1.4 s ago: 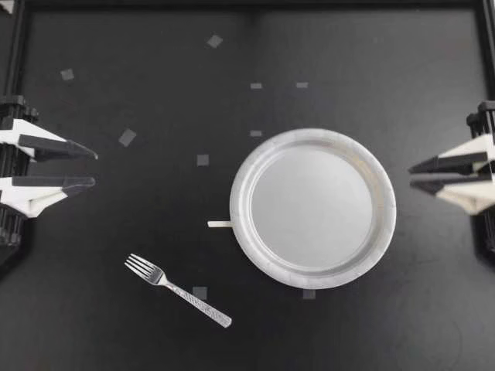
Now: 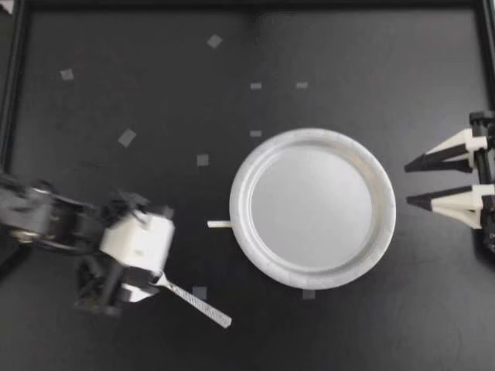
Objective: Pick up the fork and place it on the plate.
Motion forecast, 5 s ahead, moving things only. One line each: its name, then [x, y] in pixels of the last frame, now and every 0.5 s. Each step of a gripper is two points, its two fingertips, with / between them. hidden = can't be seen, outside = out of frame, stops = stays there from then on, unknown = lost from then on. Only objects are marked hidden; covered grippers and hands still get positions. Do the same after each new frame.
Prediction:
silver metal fork: [176, 289] [176, 289] [176, 289] [176, 289] [188, 291] [248, 241] [275, 216] [298, 203] [308, 206] stops
robot's left gripper: [167, 256]/[155, 295] [183, 275]/[169, 310] [184, 280]/[171, 314] [178, 282]/[168, 308] [185, 292]/[184, 294] [244, 238]/[244, 240] [270, 197]/[271, 197] [307, 215]/[307, 215] [308, 214]/[308, 213] [313, 216]/[313, 216] [311, 216]/[311, 216]
robot's right gripper: [414, 205]/[412, 162] [417, 207]/[414, 166] [419, 204]/[416, 163] [418, 202]/[415, 162] [416, 198]/[414, 165] [396, 197]/[395, 155] [383, 151]/[388, 109] [354, 121]/[363, 99] [351, 143]/[358, 123] [342, 145]/[348, 125] [344, 144]/[350, 124]

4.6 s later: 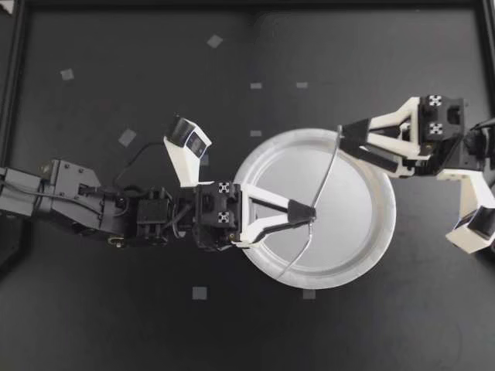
silver metal fork: [311, 208] [311, 208] [312, 209] [312, 209] [338, 199] [382, 182] [381, 195] [380, 199] stops
robot's left gripper: [312, 216]/[311, 215] [312, 216]/[312, 216] [315, 219]/[315, 219] [311, 222]/[309, 227] [231, 163]/[232, 219] [241, 228]/[224, 302] [227, 261]/[199, 343] [220, 259]/[191, 342] [217, 259]/[187, 340] [208, 231]/[184, 309] [205, 200]/[196, 261]
robot's right gripper: [344, 144]/[351, 124] [342, 144]/[348, 125] [343, 139]/[344, 135] [342, 141]/[343, 137] [386, 159]/[384, 153] [437, 171]/[436, 164] [440, 187]/[438, 180] [435, 190]/[433, 183] [439, 203]/[432, 169] [397, 127]/[405, 80] [368, 179]/[370, 139]

